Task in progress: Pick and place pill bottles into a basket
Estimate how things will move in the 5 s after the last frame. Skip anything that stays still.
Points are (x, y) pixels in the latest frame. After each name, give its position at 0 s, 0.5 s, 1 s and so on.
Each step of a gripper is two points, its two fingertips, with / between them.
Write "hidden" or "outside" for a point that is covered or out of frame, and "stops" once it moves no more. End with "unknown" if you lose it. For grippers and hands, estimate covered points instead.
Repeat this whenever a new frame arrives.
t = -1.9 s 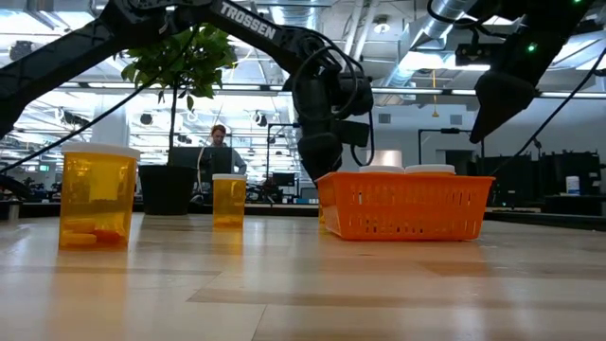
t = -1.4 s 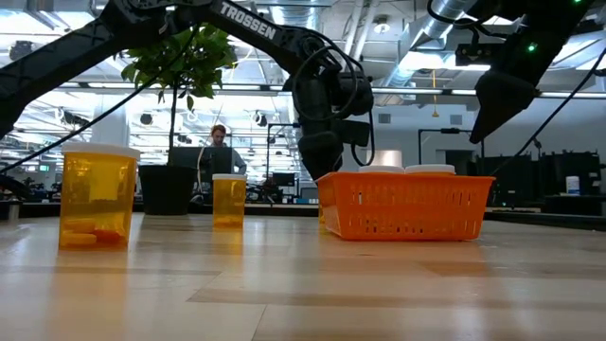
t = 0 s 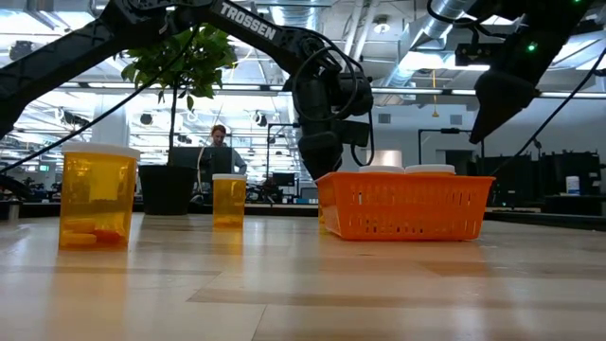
amber pill bottle: (332, 201) (329, 194) (327, 173) (325, 154) (333, 129) (340, 103) (344, 103) (345, 106) (338, 105) (302, 97) (285, 80)
robot's left gripper: (332, 203)/(330, 202) (329, 195)/(327, 194) (329, 170)/(327, 166) (326, 155)/(323, 147) (329, 115)/(325, 103) (344, 106)/(341, 92) (342, 111)/(340, 97) (349, 113)/(347, 99) (342, 115)/(340, 100) (302, 106)/(296, 90) (266, 84)/(258, 70)

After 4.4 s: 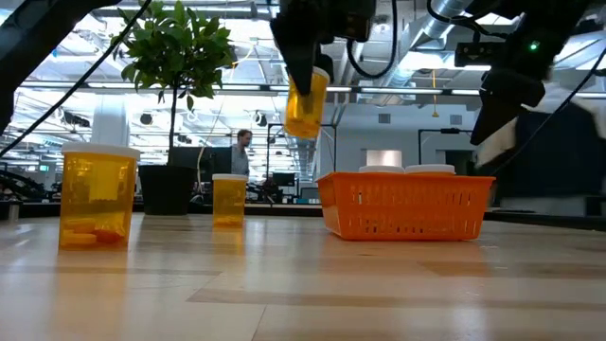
amber pill bottle: (307, 102) (281, 78) (299, 87) (321, 106) (330, 109) (332, 109) (334, 110) (344, 128) (343, 134) (345, 141) (348, 149)
robot's left gripper: (308, 111)/(302, 95) (280, 86)/(273, 71) (296, 99)/(294, 85) (326, 119)/(327, 103) (333, 117)/(335, 101) (334, 116)/(335, 100) (338, 119)/(336, 103) (347, 136)/(346, 120) (345, 143)/(344, 130) (352, 154)/(350, 139) (353, 156)/(348, 145)

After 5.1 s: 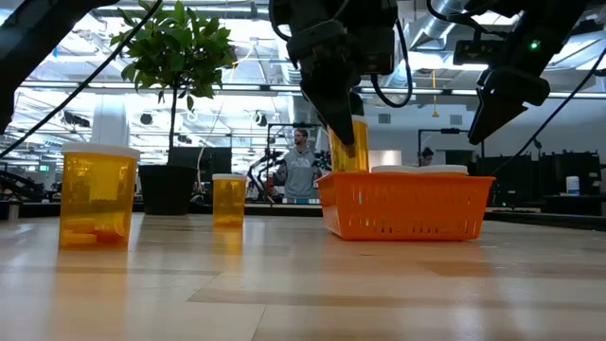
amber pill bottle: (348, 151) (349, 155) (347, 157) (348, 181) (350, 182) (352, 184) (353, 194) (354, 202) stops
robot's left gripper: (354, 156)/(349, 145) (357, 156)/(347, 148) (358, 156)/(340, 153) (357, 177)/(341, 175) (361, 174)/(345, 173) (362, 173)/(346, 174) (362, 173)/(344, 174) (332, 147)/(312, 146) (275, 129)/(255, 120) (210, 130)/(185, 122) (217, 152)/(193, 151)

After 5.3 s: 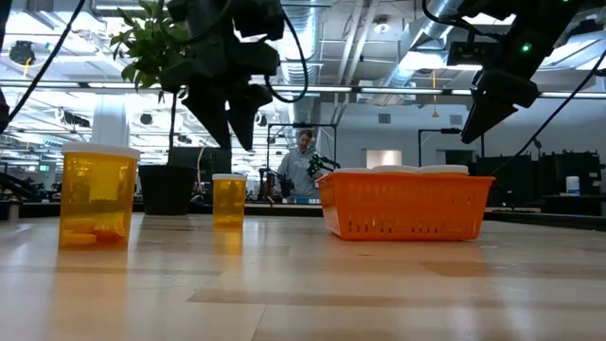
robot's left gripper: (249, 150)/(228, 150) (246, 160)/(223, 158) (244, 170)/(216, 167) (244, 175)/(216, 173) (243, 187)/(214, 186) (246, 190)/(215, 189) (250, 197)/(219, 195) (250, 197)/(218, 195) (246, 197)/(221, 197) stops

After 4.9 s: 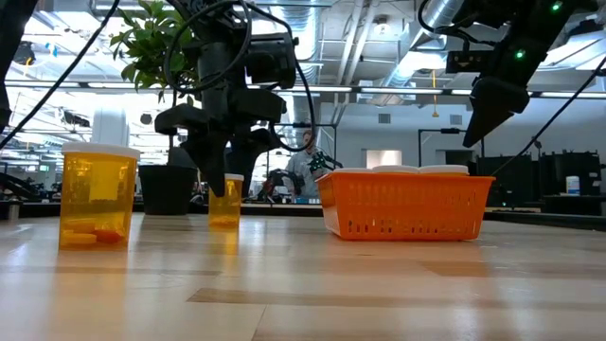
amber pill bottle: (225, 201) (226, 197) (227, 192) (226, 192) (255, 164) (279, 138) (304, 114) (345, 92) (367, 87) (364, 102) (365, 132)
robot's left gripper: (242, 197)/(221, 197) (241, 198)/(219, 198) (244, 190)/(223, 190) (243, 190)/(222, 190) (265, 169)/(246, 170) (294, 136)/(282, 136) (313, 118)/(301, 115) (368, 95)/(356, 89) (384, 87)/(379, 76) (379, 114)/(373, 104) (376, 139)/(370, 131)

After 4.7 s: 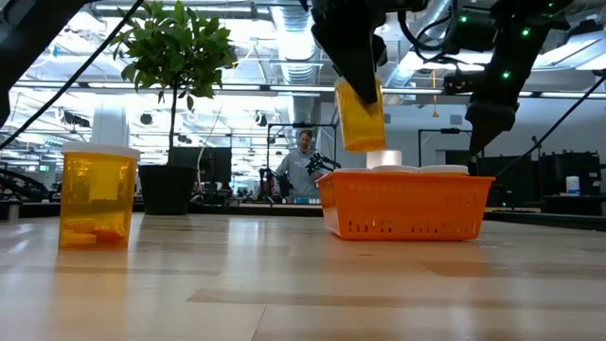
amber pill bottle: (361, 113) (366, 139) (363, 151) (370, 193) (367, 200) stops
robot's left gripper: (376, 114)/(370, 104) (378, 139)/(373, 132) (377, 139)/(370, 134) (375, 140)/(367, 132) (342, 142)/(332, 134) (285, 11)/outside outside outside outside outside outside
robot's right gripper: (472, 154)/(474, 147) (472, 154)/(474, 147) (472, 154)/(474, 147) (472, 154)/(474, 147) (472, 154)/(474, 147) (471, 154)/(473, 147) (465, 156)/(467, 150) (451, 155)/(456, 154) (383, 27)/(383, 34) (431, 73)/(431, 73) (426, 150)/(426, 150)

